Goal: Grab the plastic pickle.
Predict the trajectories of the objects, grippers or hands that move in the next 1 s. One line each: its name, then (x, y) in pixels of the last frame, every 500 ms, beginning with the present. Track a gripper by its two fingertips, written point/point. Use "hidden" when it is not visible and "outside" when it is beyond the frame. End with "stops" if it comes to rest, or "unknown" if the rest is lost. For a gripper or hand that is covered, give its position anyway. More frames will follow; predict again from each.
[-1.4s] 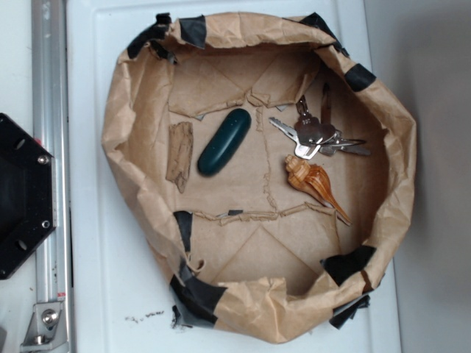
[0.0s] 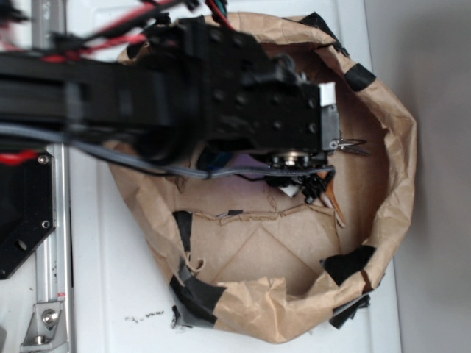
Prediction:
dark green plastic pickle: (224, 142) (211, 143) (198, 140)
brown piece of wood: (180, 155) (175, 156) (165, 151)
black robot gripper: (306, 190)/(288, 135) (247, 169)/(201, 126) (217, 152)/(180, 131)

